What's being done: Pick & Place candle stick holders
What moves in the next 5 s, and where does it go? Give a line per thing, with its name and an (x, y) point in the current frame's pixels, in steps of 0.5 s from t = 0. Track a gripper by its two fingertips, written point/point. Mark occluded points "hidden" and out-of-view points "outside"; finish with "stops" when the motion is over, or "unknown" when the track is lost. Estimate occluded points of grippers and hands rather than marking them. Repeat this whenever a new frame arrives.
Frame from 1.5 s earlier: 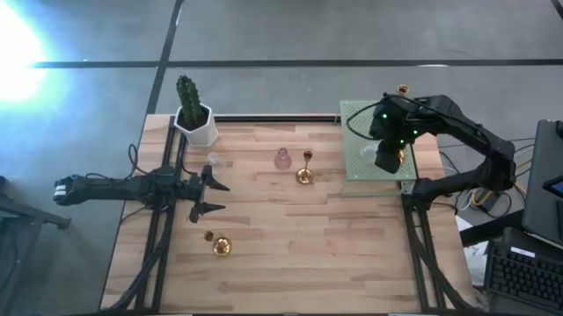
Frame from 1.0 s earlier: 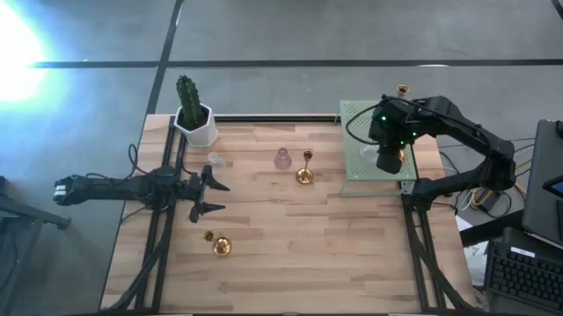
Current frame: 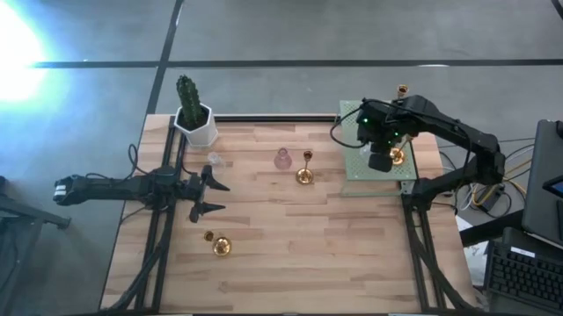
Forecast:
clear glass candle holder: (367, 151) (362, 143) (357, 135) (359, 125) (363, 120) (364, 115) (365, 110) stops
robot's right gripper: (373, 150)/(374, 146) (376, 143)/(376, 143) (362, 133)/(363, 132) (367, 122)/(367, 121) (369, 116)/(369, 115) (370, 112)/(370, 112) (366, 102)/(366, 101) stops

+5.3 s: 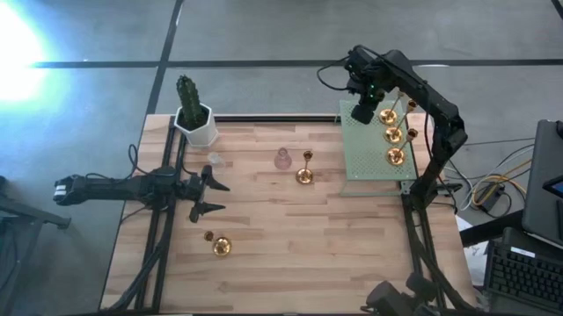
robot's right gripper: (368, 106)/(369, 103) (367, 108)/(373, 98) (367, 105)/(375, 92) (352, 107)/(358, 92) (349, 156)/(352, 143) (367, 194)/(370, 184) (344, 229)/(347, 219) (320, 217)/(324, 209) (312, 202)/(318, 196) (301, 182)/(308, 179) (303, 171)/(311, 168)

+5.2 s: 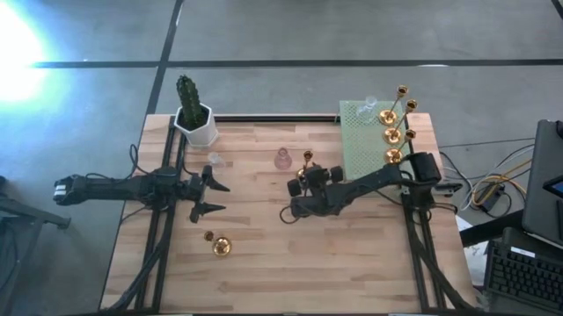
gold candlestick: (305, 169) (309, 162) (307, 164) (321, 147) (338, 127) (354, 111) (357, 112) stops
robot's right gripper: (304, 166)/(311, 164) (307, 158)/(311, 156) (308, 158)/(309, 158) (307, 151)/(307, 150) (340, 122)/(340, 122) (355, 110)/(356, 110) (356, 111)/(356, 111) (358, 111)/(358, 111) (356, 109)/(357, 109) stops

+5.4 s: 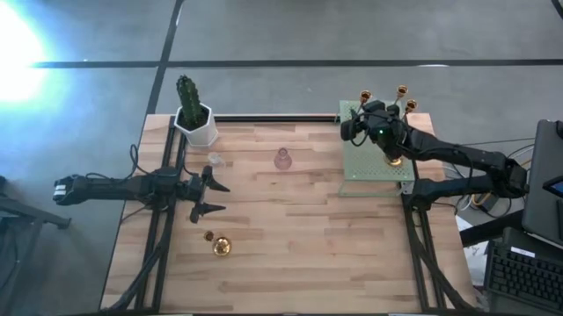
robot's right gripper: (351, 110)/(360, 106) (352, 109)/(367, 104) (354, 113)/(369, 107) (357, 125)/(369, 118) (342, 185)/(345, 174) (306, 222)/(310, 210) (279, 188)/(287, 178) (271, 175)/(276, 165) (279, 170)/(284, 159) (277, 165)/(280, 154) (282, 166)/(283, 155)

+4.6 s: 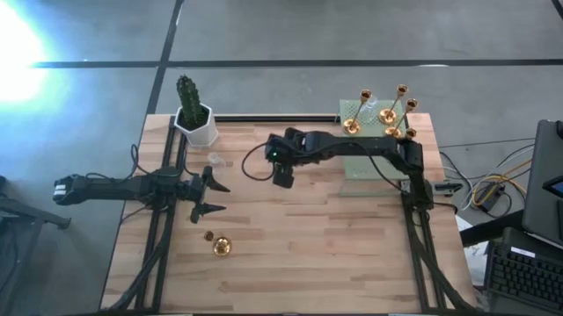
robot's right gripper: (277, 165)/(280, 154) (283, 166)/(283, 156) (284, 164)/(284, 155) (283, 164)/(283, 156) (281, 158)/(280, 147) (284, 164)/(283, 155) (284, 157)/(284, 156) (286, 155)/(286, 155) (297, 159)/(297, 158) (318, 151)/(318, 151) (355, 156)/(355, 155)

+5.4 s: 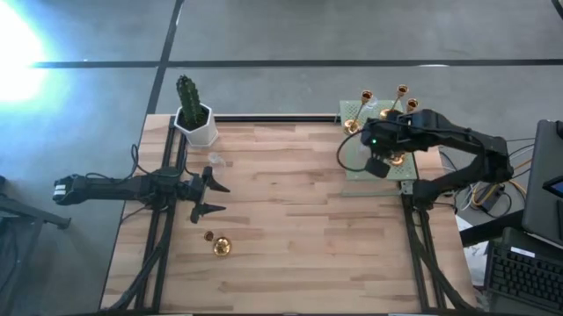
pink glass candle holder: (368, 149) hidden hidden hidden hidden (370, 130) (370, 130) (370, 130) hidden hidden hidden
robot's right gripper: (374, 146)/(374, 145) (380, 136)/(380, 136) (377, 135)/(377, 134) (376, 130)/(376, 129) (376, 129)/(376, 129) (376, 129)/(376, 129) (375, 131)/(378, 125) (373, 135)/(379, 120) (374, 132)/(385, 115) (364, 138)/(372, 123) (357, 165)/(361, 151)

